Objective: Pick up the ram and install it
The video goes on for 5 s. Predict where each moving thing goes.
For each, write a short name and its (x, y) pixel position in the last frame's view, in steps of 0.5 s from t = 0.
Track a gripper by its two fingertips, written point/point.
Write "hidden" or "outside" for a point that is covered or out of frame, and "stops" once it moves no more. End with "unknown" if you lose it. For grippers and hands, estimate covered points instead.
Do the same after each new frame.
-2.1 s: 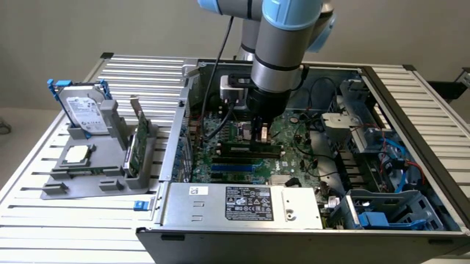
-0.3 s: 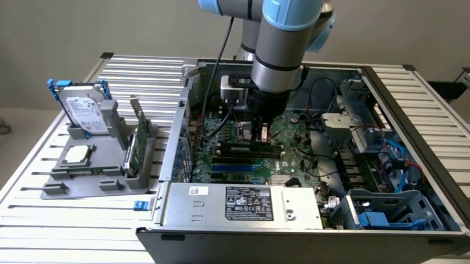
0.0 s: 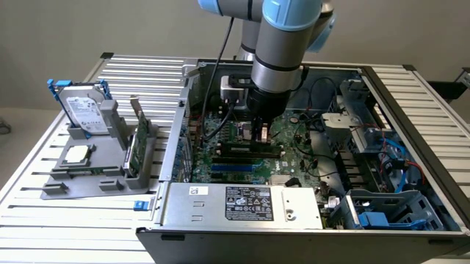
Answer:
gripper: (254, 148)/(254, 149) (254, 148)/(254, 150) (254, 149)/(254, 150) (254, 149)/(254, 151) (254, 148)/(254, 152) (253, 143)/(254, 154) (254, 139)/(255, 149) (254, 135)/(255, 144) (254, 139)/(254, 140) stops

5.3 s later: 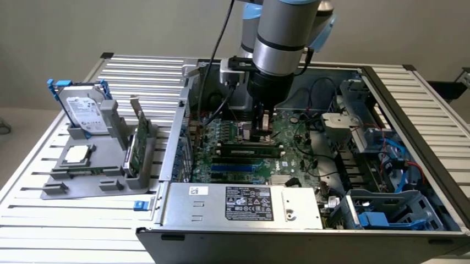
gripper: (254, 139)/(254, 140) (254, 139)/(254, 140) (249, 140)/(249, 140) (247, 140)/(247, 140) (247, 141)/(247, 141) (247, 142)/(247, 142) (245, 142)/(245, 143) (245, 144)/(245, 144) stops

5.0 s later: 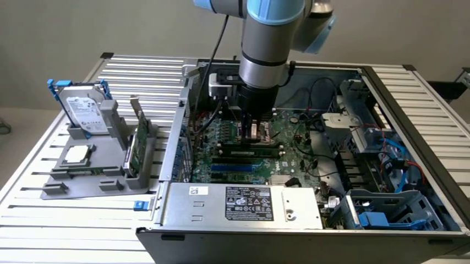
gripper: (245, 147)/(245, 147) (245, 144)/(245, 144) (246, 138)/(247, 139) (253, 137)/(253, 137) (258, 136)/(259, 136) stops

